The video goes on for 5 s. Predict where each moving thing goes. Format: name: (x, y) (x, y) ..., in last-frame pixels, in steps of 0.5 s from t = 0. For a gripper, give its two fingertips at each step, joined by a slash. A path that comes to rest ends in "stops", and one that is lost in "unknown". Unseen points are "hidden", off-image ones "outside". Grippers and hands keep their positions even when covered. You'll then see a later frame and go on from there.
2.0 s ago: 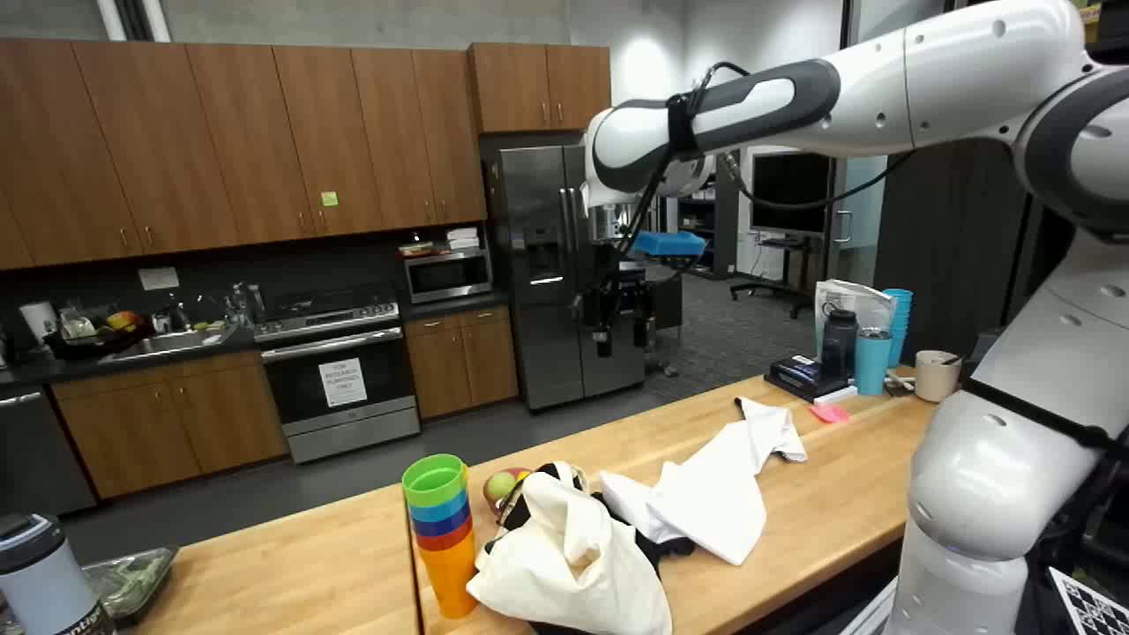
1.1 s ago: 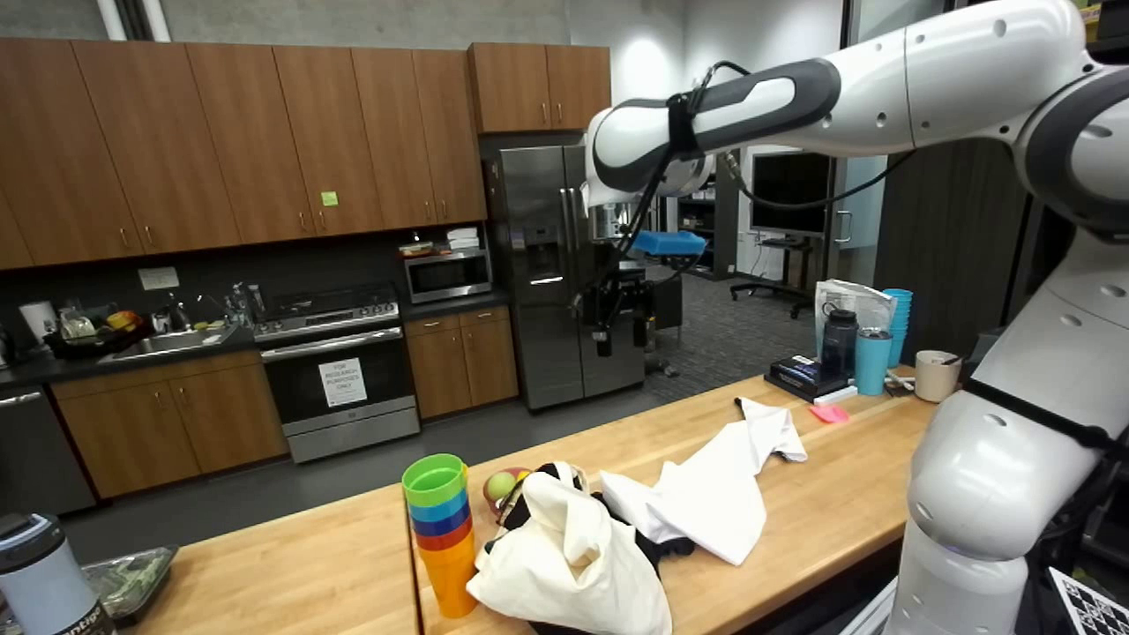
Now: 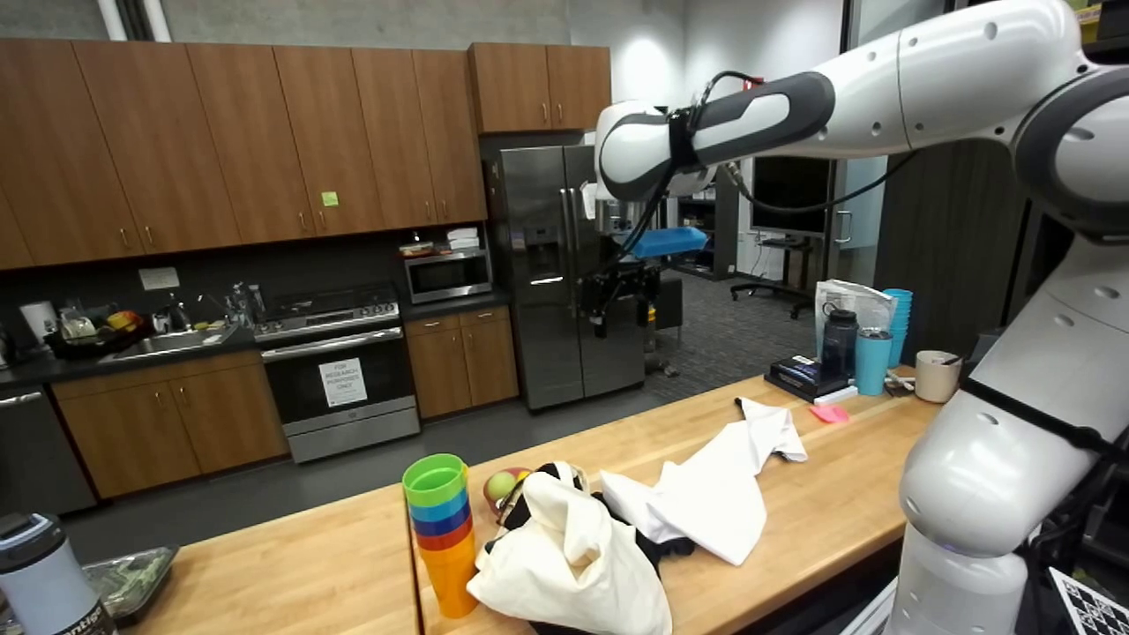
gripper: (640, 328)/(602, 339) (670, 305)/(630, 313) (670, 308)/(631, 318) (669, 327)/(633, 337) (625, 345)/(587, 360) (619, 333)/(580, 350) (628, 339)/(591, 357) (674, 344)/(636, 366) (723, 349)/(687, 374) (794, 413)/(750, 431) (845, 414)/(796, 417)

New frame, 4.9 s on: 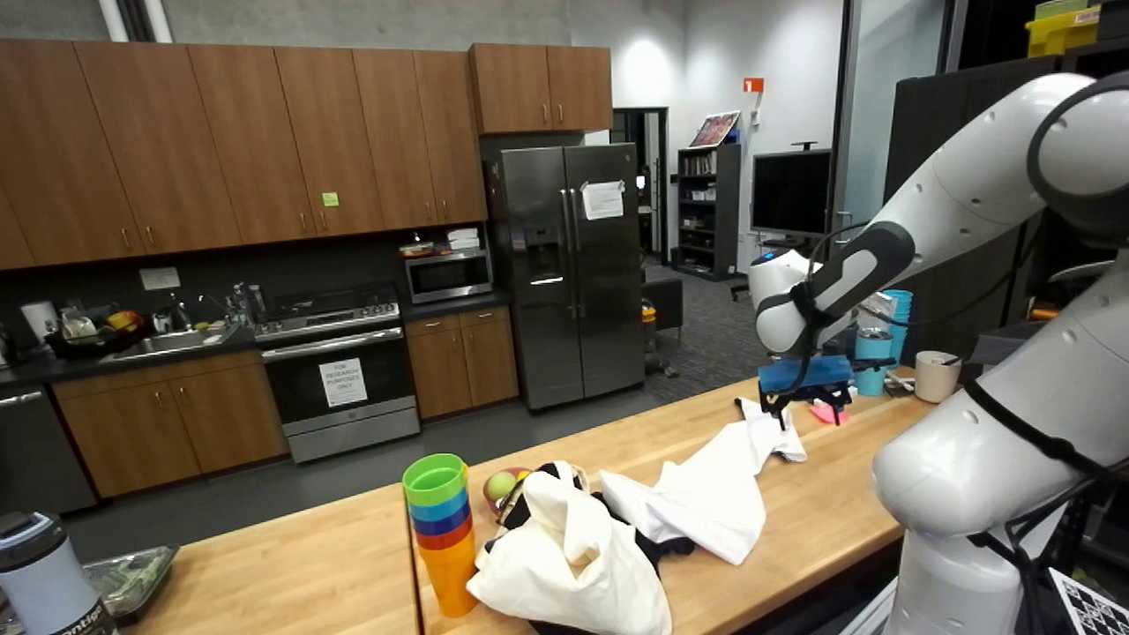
gripper: (835, 424)/(785, 429) (850, 412)/(801, 415) (831, 406)/(784, 411) (832, 406)/(785, 411) (820, 419)/(772, 418) (768, 452)/(721, 447) (751, 429)/(709, 419) (747, 438)/(709, 424) (744, 471)/(703, 464) (735, 465)/(696, 454) (742, 477)/(705, 463)

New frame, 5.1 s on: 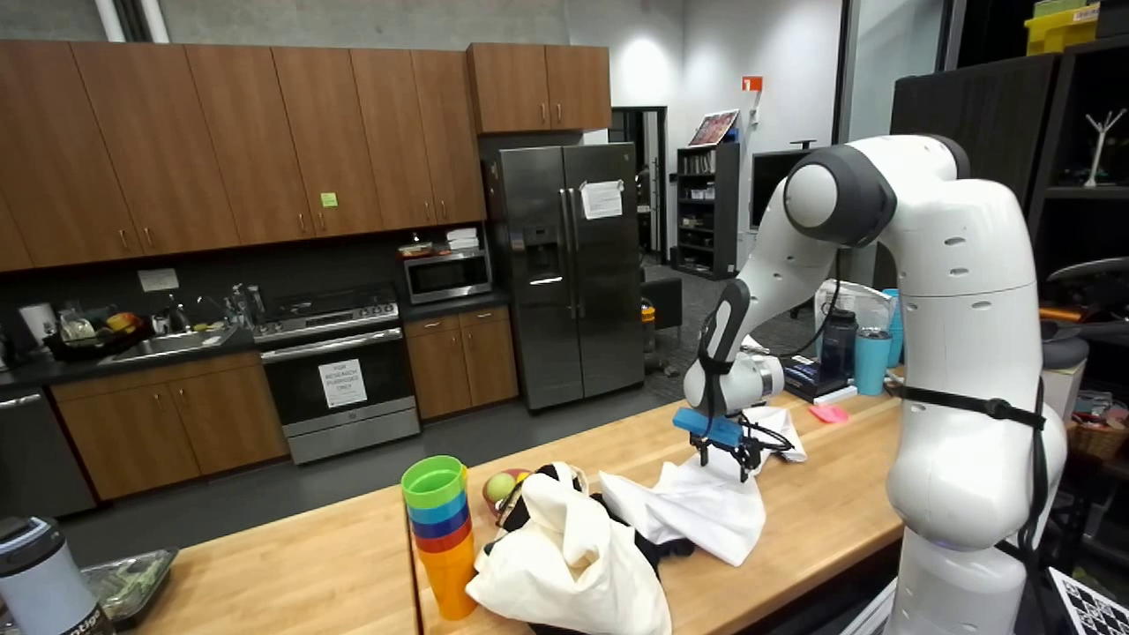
gripper: (742, 480)/(706, 465) (740, 491)/(704, 476) (736, 493)/(716, 487) (731, 484)/(731, 484) (743, 466)/(740, 466) (746, 463)/(722, 459) (744, 477)/(704, 468) (722, 496)/(689, 476) (698, 481)/(677, 451) (720, 514)/(696, 485) (723, 516)/(697, 489)

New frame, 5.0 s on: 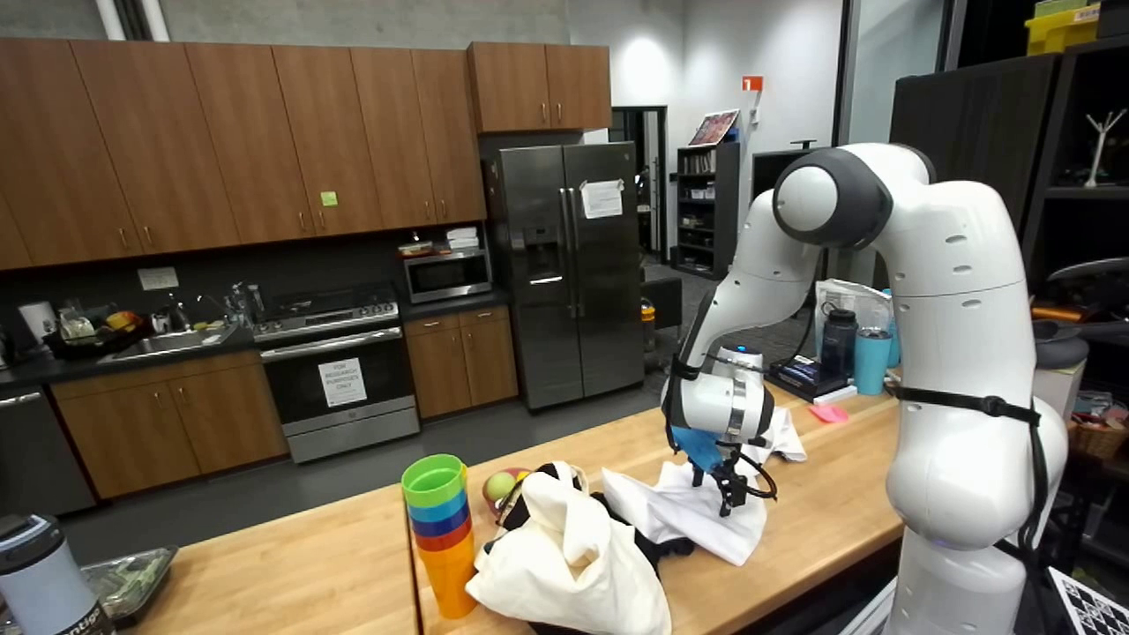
gripper: (723, 516)/(697, 489) (730, 514)/(701, 490) (731, 502)/(700, 481) (714, 489)/(683, 466) (705, 484)/(676, 459) (711, 490)/(682, 465) (716, 492)/(688, 467) (718, 497)/(693, 476) (708, 491)/(696, 480) (702, 487)/(701, 486) (709, 477)/(708, 477)

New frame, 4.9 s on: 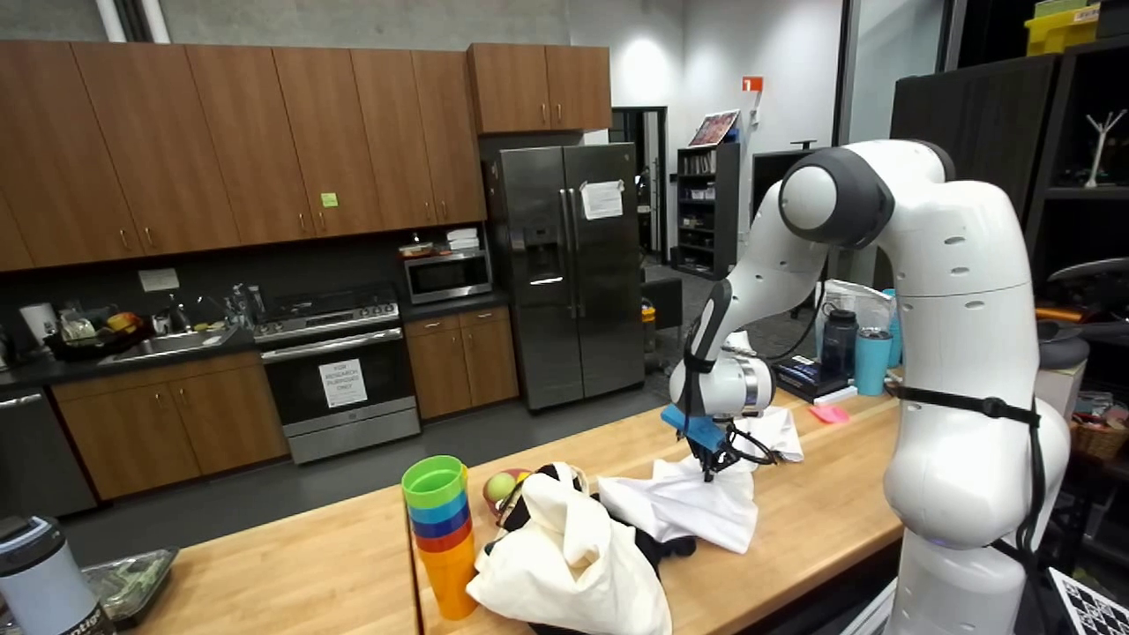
white cloth: (706, 482) (725, 473) (746, 451) (756, 429) (740, 399) (719, 382) (706, 387) (692, 393) (738, 421) (790, 457) (801, 473)
gripper: (707, 481)/(706, 480) (740, 443)/(739, 442) (763, 399)/(762, 399) (765, 376)/(764, 375) (748, 342)/(746, 341) (704, 295)/(703, 294) (662, 275)/(661, 274) (671, 287)/(670, 286) (762, 345)/(761, 345) (823, 393)/(821, 393) (828, 395)/(815, 393)

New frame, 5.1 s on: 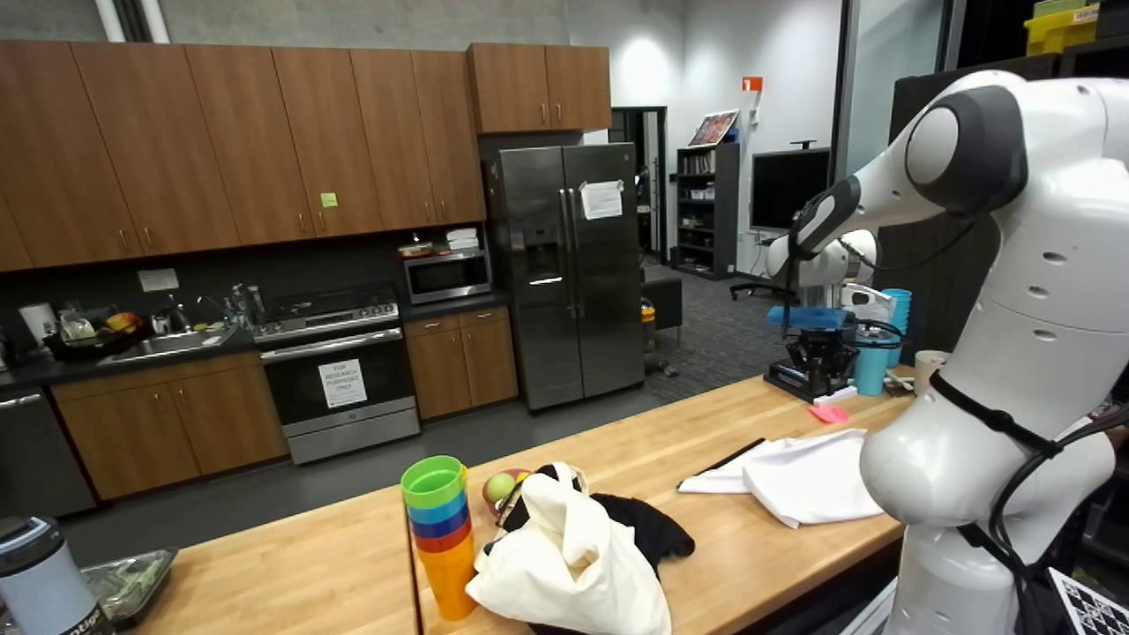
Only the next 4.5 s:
gripper: (830, 396)/(814, 393) (842, 410)/(804, 404) (859, 432)/(815, 423) (853, 450)/(820, 441) (837, 450)/(829, 448) (834, 451)/(833, 451) (843, 455)/(829, 452) (843, 447)/(811, 439) (830, 447)/(821, 445) (822, 433)/(821, 433)

